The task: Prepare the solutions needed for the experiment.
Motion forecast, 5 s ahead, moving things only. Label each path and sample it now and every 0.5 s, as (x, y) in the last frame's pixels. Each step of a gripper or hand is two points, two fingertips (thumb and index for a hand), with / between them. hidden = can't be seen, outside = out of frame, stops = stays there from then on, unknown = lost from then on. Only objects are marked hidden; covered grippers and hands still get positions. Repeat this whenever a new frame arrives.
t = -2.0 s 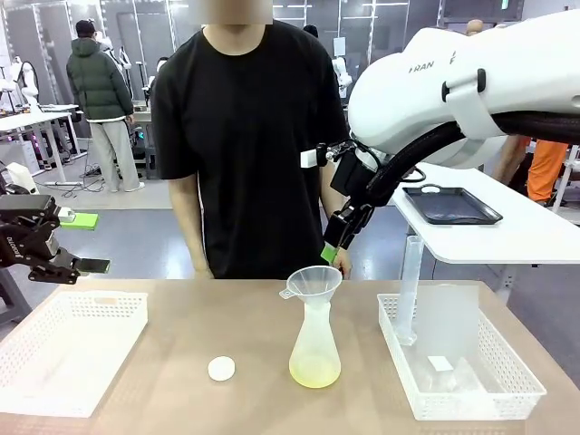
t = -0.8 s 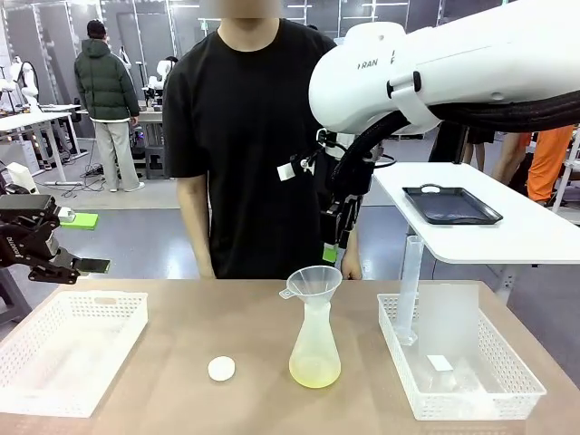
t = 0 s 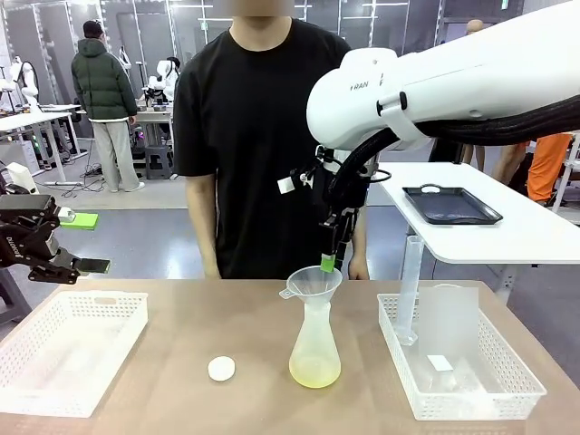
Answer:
clear plastic funnel: (314, 288) (314, 288) (314, 288) (317, 288) (318, 287) (315, 287) (313, 283) (311, 274) (310, 255) (314, 240) (358, 219)
hand on the right: (350, 279)/(357, 286) (350, 279)/(357, 286) (351, 279)/(357, 286) (350, 279)/(356, 286) (349, 279)/(355, 286) (348, 279)/(354, 286) (346, 279)/(353, 286) (345, 279)/(351, 286) (342, 275)/(347, 282) (336, 256)/(334, 265) (314, 288)/(341, 306)
robot's right gripper: (338, 259)/(326, 269) (336, 269)/(324, 278) (333, 280)/(325, 285) (329, 283)/(328, 283) (327, 280)/(325, 281) (324, 281)/(323, 282) (323, 277)/(322, 278) (322, 268)/(320, 269) (318, 248)/(317, 249) (320, 233)/(318, 233) (370, 211)/(369, 211)

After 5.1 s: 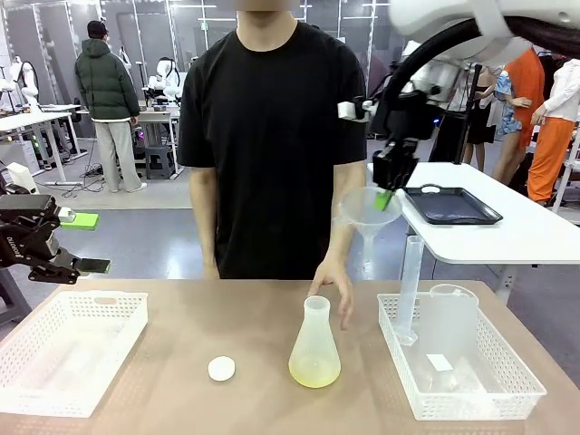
clear plastic funnel: (369, 215) (431, 209) (445, 216) (451, 226) (487, 268) (481, 301) (480, 317) (472, 335) (453, 348) (446, 357) (446, 363)
conical flask with yellow liquid: (315, 348) (315, 348) (302, 333) (285, 302) (279, 290) (281, 282) (281, 283) (271, 287) (273, 284) (276, 282) (280, 280)
white screw cap: (221, 368) (221, 368) (221, 368) (221, 368) (221, 368) (222, 366) (236, 335) (271, 244) (273, 241) (276, 240) (280, 239)
hand on the left: (220, 287)/(214, 297) (218, 285)/(212, 295) (218, 285)/(212, 295) (218, 285)/(212, 295) (213, 275)/(208, 282) (220, 300)/(204, 310) (243, 328)/(235, 343) (268, 237)/(267, 250) (273, 235)/(271, 244) (276, 233)/(275, 245) (278, 231)/(279, 249)
hand on the right: (309, 296)/(343, 317) (298, 303)/(329, 318) (294, 287)/(309, 305) (287, 254)/(289, 275) (282, 245)/(275, 266) (284, 236)/(282, 255) (284, 237)/(281, 260) (280, 240)/(271, 267) (281, 237)/(274, 264) (283, 235)/(278, 261) (288, 234)/(283, 259)
robot's right gripper: (384, 206)/(383, 206) (444, 206)/(443, 206) (456, 212)/(454, 212) (463, 224)/(461, 224) (498, 268)/(496, 268) (493, 301)/(491, 300) (494, 313)/(491, 313) (500, 323)/(484, 318) (504, 324)/(480, 317) stops

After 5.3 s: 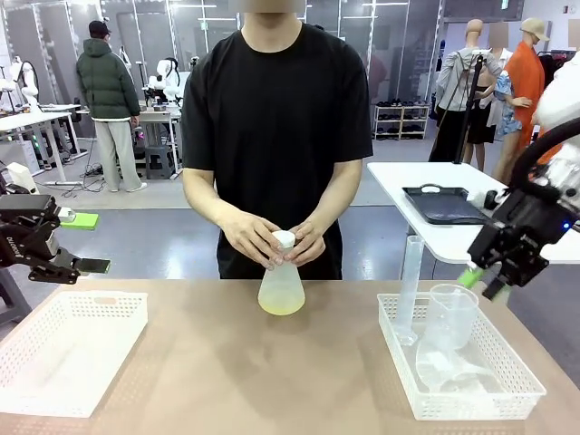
clear plastic funnel: (446, 366) (446, 366) (446, 366) (446, 366) (446, 366) (446, 366) (446, 366) (446, 366) (446, 366) (446, 363) (447, 354)
conical flask with yellow liquid: (282, 279) (272, 300) (264, 339) (263, 349) stops
white screw cap: (283, 239) (269, 258) (262, 295) (260, 306) stops
white perforated basket: (458, 357) (458, 357) (458, 357) (458, 357) (458, 357) (458, 357) (458, 357) (458, 357) (458, 357) (458, 354) (458, 345)
hand on the left: (279, 230)/(282, 252) (275, 250)/(262, 269) (274, 287)/(254, 306) (274, 295)/(246, 319) (205, 267)/(199, 273) (207, 276)/(201, 283) (209, 284)/(203, 293) (257, 270)/(253, 280) (335, 264)/(330, 277) (436, 331)/(438, 349) (460, 360)/(473, 374)
hand on the right: (290, 233)/(285, 258) (289, 243)/(297, 260) (334, 258)/(340, 264) (342, 266)/(343, 271) (334, 276)/(341, 281) (334, 271)/(339, 276) (334, 266)/(337, 272) (347, 253)/(349, 261) (366, 241)/(364, 253) (388, 254)/(387, 265) (405, 271)/(422, 278)
robot's left gripper: (95, 224)/(107, 264) (95, 224)/(107, 264) (95, 224)/(107, 264) (95, 224)/(107, 264) (95, 224)/(107, 264) (94, 223)/(105, 260) (80, 239)/(94, 250) (78, 238)/(93, 250) (88, 225)/(105, 226) (139, 203)/(162, 182) (138, 199)/(161, 179)
robot's right gripper: (485, 297)/(463, 283) (459, 277)/(446, 250) (438, 261)/(438, 219) (428, 258)/(426, 216) stops

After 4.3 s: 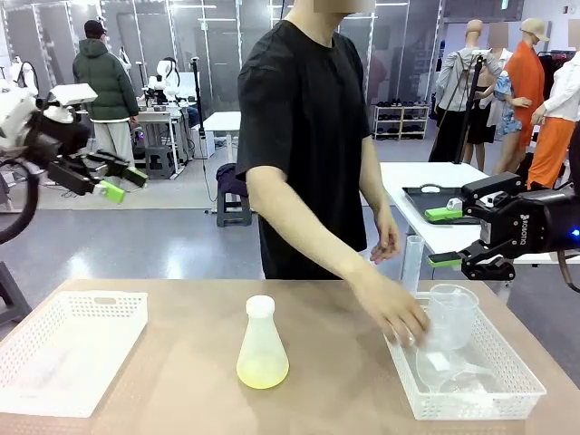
clear plastic funnel: (446, 366) (446, 358) (445, 322) (438, 248) (436, 202) (447, 192) stops
white perforated basket: (458, 357) (458, 349) (455, 314) (443, 244) (438, 200) (451, 189) stops
clear graduated cylinder: (409, 291) (412, 284) (413, 257) (409, 202) (411, 169) (427, 164) (431, 168) stops
clear plastic beaker: (450, 316) (453, 310) (452, 282) (442, 224) (438, 188) (449, 181) stops
hand on the left: (426, 320)/(424, 339) (450, 349)/(459, 364) (460, 329)/(472, 341) (446, 247)/(449, 258) (442, 203)/(440, 215) (459, 193)/(457, 203) (460, 194)/(457, 206) (424, 215)/(421, 223) (369, 252)/(363, 258) (384, 257)/(378, 263) (395, 260)/(388, 266)
hand on the right: (382, 247)/(372, 259) (399, 264)/(408, 273) (411, 256)/(428, 264) (411, 208)/(422, 216) (411, 176)/(422, 179) (426, 169)/(436, 172) (422, 169)/(433, 172) outside outside outside outside
robot's left gripper: (122, 199)/(144, 184) (140, 204)/(163, 183) (137, 199)/(160, 179) (146, 219)/(171, 198) (172, 247)/(203, 222) (176, 253)/(207, 229) (187, 259)/(218, 236) (213, 281)/(244, 262) (210, 297)/(248, 283) (221, 306)/(259, 291) (220, 307)/(259, 292)

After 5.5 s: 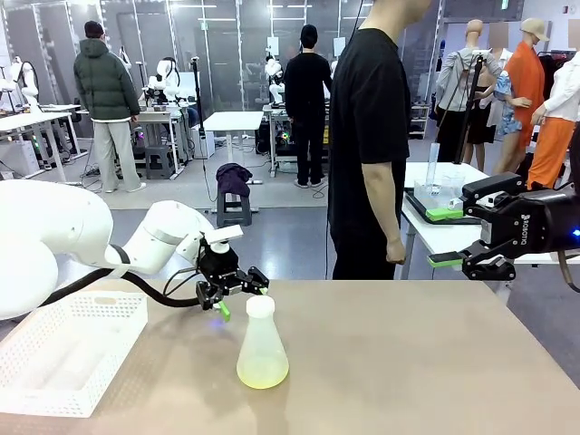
conical flask with yellow liquid: (263, 349) (263, 349) (263, 349) (263, 349) (263, 349) (260, 349) (259, 346) (254, 326) (204, 295) (147, 276) (101, 285)
white screw cap: (260, 306) (260, 306) (260, 306) (260, 306) (260, 306) (258, 306) (258, 304) (252, 283) (198, 253) (136, 234) (81, 244)
hand on the left: (404, 257)/(398, 263) (439, 228)/(444, 235) (454, 215)/(464, 222) stops
robot's left gripper: (232, 320)/(269, 305) (246, 328)/(284, 313) (245, 333)/(286, 318) (243, 335)/(286, 322) (254, 341)/(288, 331) (265, 341)/(276, 337) (265, 339)/(277, 335) (259, 317)/(271, 314) (215, 277)/(228, 274) (135, 270)/(148, 265) (86, 282)/(97, 274)

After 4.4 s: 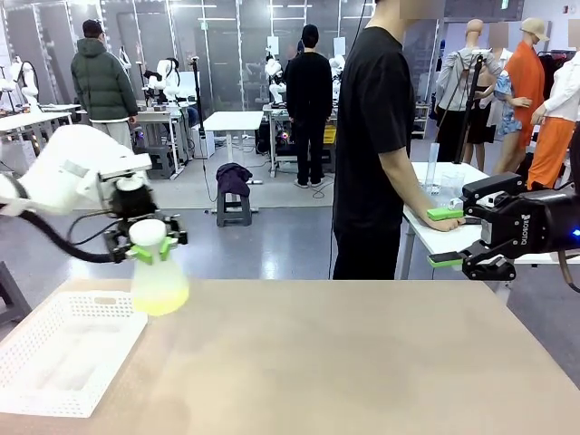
conical flask with yellow liquid: (157, 274) (110, 283) (76, 289) (80, 291) (80, 292) (80, 297) (81, 307) (79, 323) (78, 328) (77, 332) (76, 335)
white screw cap: (147, 232) (92, 242) (51, 248) (56, 250) (57, 254) (59, 259) (62, 269) (64, 283) (64, 288) (63, 293) (62, 295)
robot's left gripper: (150, 267)/(163, 263) (88, 286)/(100, 278) (76, 273)/(86, 265) (82, 276)/(91, 267) (80, 279)/(90, 271) (80, 278)/(88, 271) (83, 286)/(92, 279) (82, 304)/(91, 297) (80, 315)/(90, 308) (71, 323)/(93, 307) (55, 330)/(94, 304)

